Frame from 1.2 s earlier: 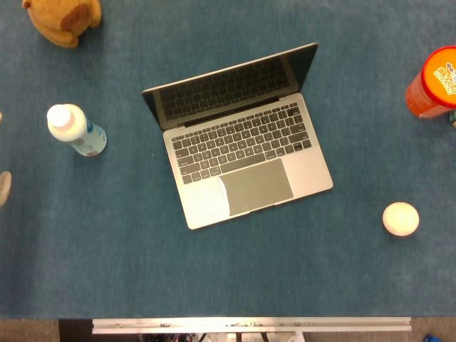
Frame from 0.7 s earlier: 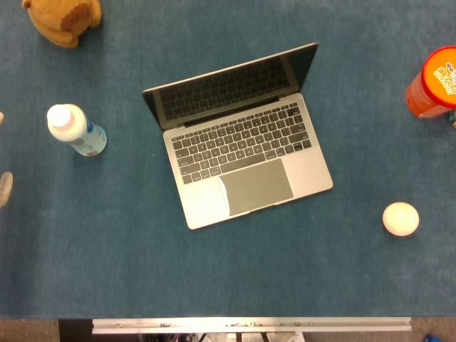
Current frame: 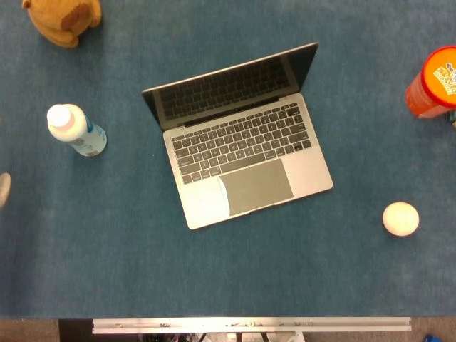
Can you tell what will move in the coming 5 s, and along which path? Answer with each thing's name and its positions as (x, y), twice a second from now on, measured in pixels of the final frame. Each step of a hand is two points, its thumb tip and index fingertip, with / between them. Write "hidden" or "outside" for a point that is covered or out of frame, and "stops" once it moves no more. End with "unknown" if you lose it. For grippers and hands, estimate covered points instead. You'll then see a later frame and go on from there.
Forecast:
right robot hand: outside (427, 172)/(420, 114) (361, 160)/(342, 112) (308, 148)/(280, 97) (271, 111)/(242, 43) (242, 119)/(220, 36) (246, 126)/(225, 47) (252, 136)/(229, 57) (247, 129)/(225, 49) (256, 134)/(234, 54) (262, 135)/(242, 55)

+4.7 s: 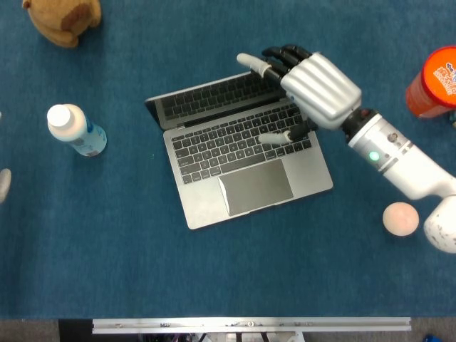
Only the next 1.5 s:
right robot hand: (261, 138)/(239, 58) (263, 133)/(244, 53) (286, 133)/(271, 49) (378, 133)/(377, 48)

